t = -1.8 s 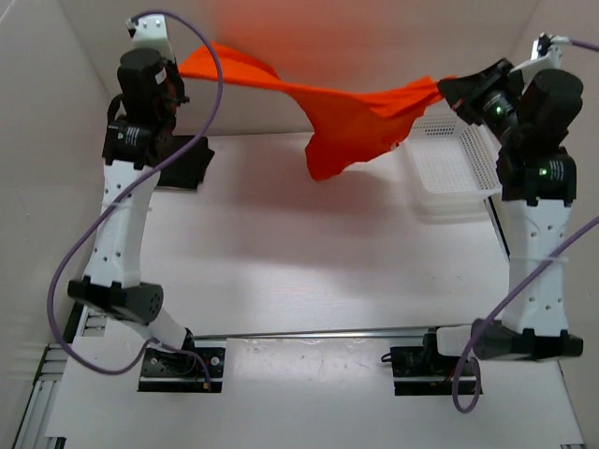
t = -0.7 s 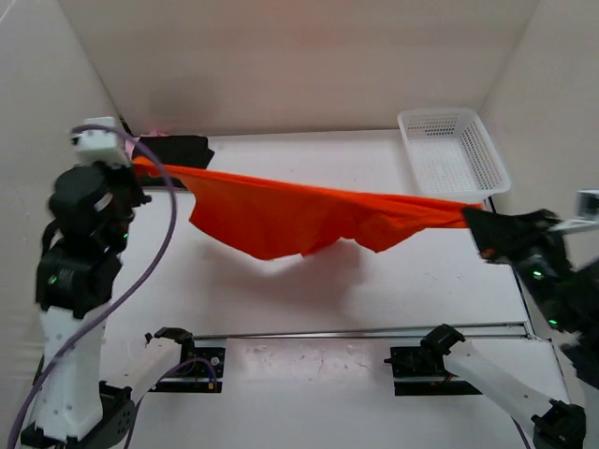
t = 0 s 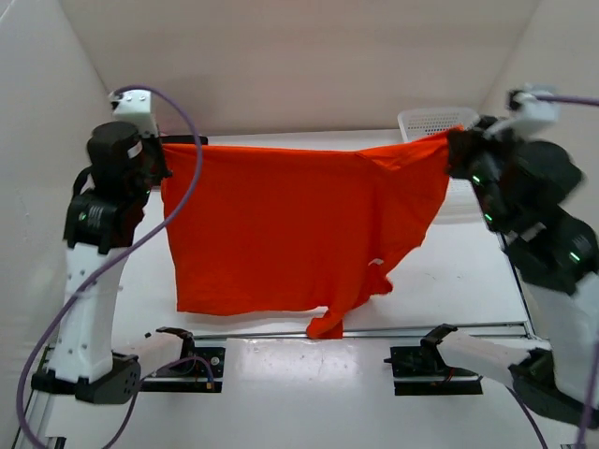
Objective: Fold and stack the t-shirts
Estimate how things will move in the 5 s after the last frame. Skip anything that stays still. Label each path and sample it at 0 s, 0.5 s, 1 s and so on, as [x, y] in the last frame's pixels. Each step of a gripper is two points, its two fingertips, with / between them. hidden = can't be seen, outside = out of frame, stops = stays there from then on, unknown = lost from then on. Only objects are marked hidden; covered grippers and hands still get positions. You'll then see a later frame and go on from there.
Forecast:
orange t-shirt: [296, 223] [286, 223] [285, 224] [282, 224] [281, 224] [281, 225] [285, 234] [290, 189] [295, 162] [286, 197] [282, 204]
robot's left gripper: [156, 148]/[156, 148] [195, 153]/[195, 153] [177, 155]/[205, 156] [151, 239]/[181, 237] [159, 252]/[186, 248] [180, 257]/[180, 257] [175, 266]/[175, 266] [185, 184]/[185, 184] [193, 150]/[193, 150] [203, 247]/[203, 247] [201, 258]/[201, 258]
robot's right gripper: [450, 130]/[450, 130] [383, 125]/[383, 125] [364, 140]/[388, 152] [344, 280]/[361, 280] [325, 302]/[341, 301] [330, 307]/[330, 307] [381, 317]/[381, 317] [384, 211]/[384, 211] [440, 139]/[440, 139] [376, 272]/[389, 278] [337, 226]/[361, 239]

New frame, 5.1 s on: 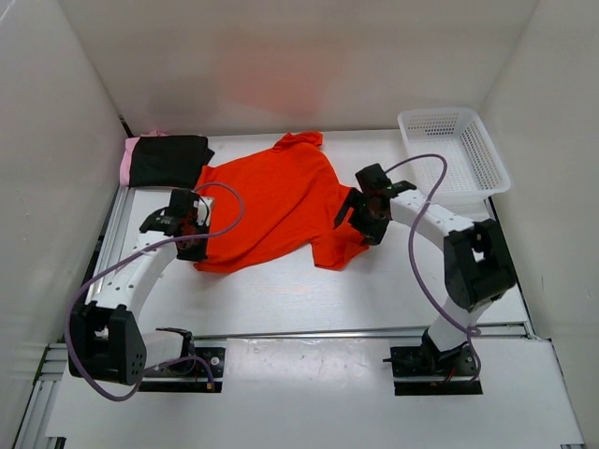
orange t-shirt: [282, 204] [282, 204] [282, 204] [286, 223] [286, 226] [286, 225] [285, 170] [298, 185] [309, 239] [303, 245] [299, 236]
robot's left gripper: [201, 259]/[201, 259] [201, 259]/[201, 259] [201, 261]/[201, 261] [200, 263]/[200, 263] [200, 263]/[200, 263] [200, 263]/[200, 263] [197, 145]/[197, 145] [203, 174]/[203, 174] [200, 277]/[200, 277] [193, 282]/[193, 282] [191, 276]/[191, 276]
robot's right gripper: [336, 228]/[360, 242] [340, 246]/[354, 257] [351, 254]/[351, 254] [370, 297]/[379, 304] [383, 296]/[394, 305] [369, 297]/[374, 301] [394, 149]/[394, 149] [426, 196]/[426, 196] [395, 308]/[395, 308] [391, 278]/[391, 278] [385, 244]/[385, 244]

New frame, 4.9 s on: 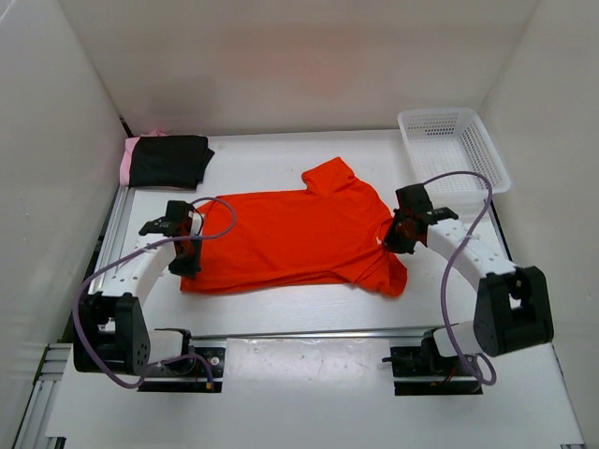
robot's left gripper: [192, 276]/[192, 276] [192, 271]/[192, 271] [182, 266]/[186, 265] [171, 244]/[191, 241] [185, 276]/[212, 284] [184, 269]/[207, 275] [182, 265]/[201, 270] [177, 253]/[198, 256] [185, 275]/[201, 279] [187, 271]/[200, 274] [184, 262]/[197, 265]
robot's right gripper: [386, 248]/[386, 248] [378, 225]/[378, 225] [374, 226]/[374, 226] [371, 211]/[371, 211] [371, 222]/[371, 222] [371, 223]/[371, 223] [372, 222]/[373, 222] [372, 222]/[373, 222] [373, 225]/[373, 225] stops

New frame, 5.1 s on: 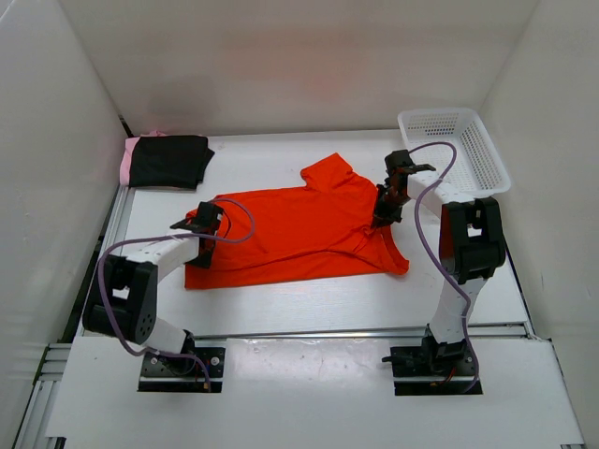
orange t-shirt: [299, 232] [296, 225] [294, 221] [293, 217] [293, 217] [293, 217] [292, 222] [291, 250] [291, 263] stops
robot's left gripper: [186, 262]/[195, 264] [186, 251]/[186, 251] [186, 239]/[188, 240] [154, 207]/[184, 205] [165, 267]/[193, 260] [177, 260]/[196, 254] [187, 260]/[187, 260] [164, 312]/[183, 308] [234, 194]/[258, 207] [344, 283]/[354, 300] [349, 283]/[357, 295]
robot's right gripper: [373, 227]/[373, 227] [375, 209]/[375, 209] [369, 196]/[375, 198] [367, 194]/[392, 200] [378, 261]/[405, 269] [371, 259]/[391, 270] [386, 262]/[386, 262] [383, 313]/[394, 324] [388, 314]/[404, 329] [393, 305]/[406, 318] [390, 306]/[403, 319]

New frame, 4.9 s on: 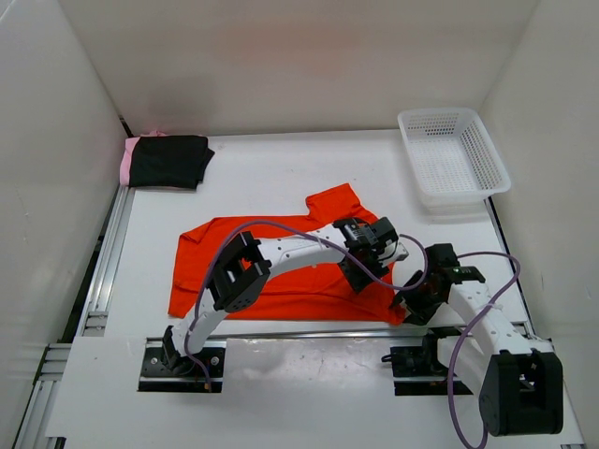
robot's left gripper: [352, 281]/[359, 293] [346, 290]/[351, 298] [347, 293]/[347, 293] [332, 258]/[333, 258] [326, 258]/[327, 259] [277, 227]/[291, 234] [184, 211]/[203, 211] [185, 232]/[205, 234] [186, 232]/[202, 234] [195, 238]/[195, 238] [186, 235]/[186, 235]
robot's right gripper: [391, 307]/[404, 320] [389, 306]/[402, 319] [396, 313]/[397, 315] [399, 314]/[399, 314] [397, 310]/[406, 318] [402, 248]/[416, 258] [351, 164]/[370, 173] [342, 181]/[357, 190] [342, 191]/[342, 191] [348, 199]/[348, 199] [363, 195]/[363, 195]

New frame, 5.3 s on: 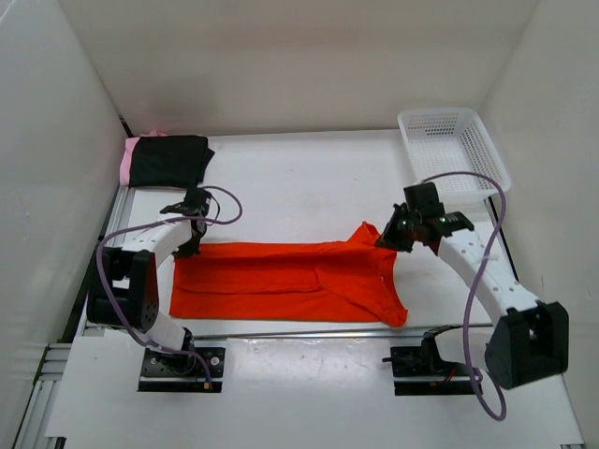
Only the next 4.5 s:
robot's left gripper: [176, 255]/[176, 255] [175, 266]/[175, 266] [175, 271]/[175, 271] [170, 269]/[177, 271] [213, 195]/[236, 201] [320, 268]/[333, 277] [335, 266]/[345, 274] [335, 273]/[338, 275] [336, 273]/[336, 273] [332, 270]/[334, 272]
robot's right gripper: [376, 243]/[376, 243] [372, 273]/[372, 273] [372, 289]/[372, 289] [371, 296]/[371, 296] [371, 297]/[371, 297] [370, 299]/[370, 299] [369, 299]/[369, 299] [369, 297]/[369, 297] [373, 293]/[373, 293] [372, 300]/[372, 300]

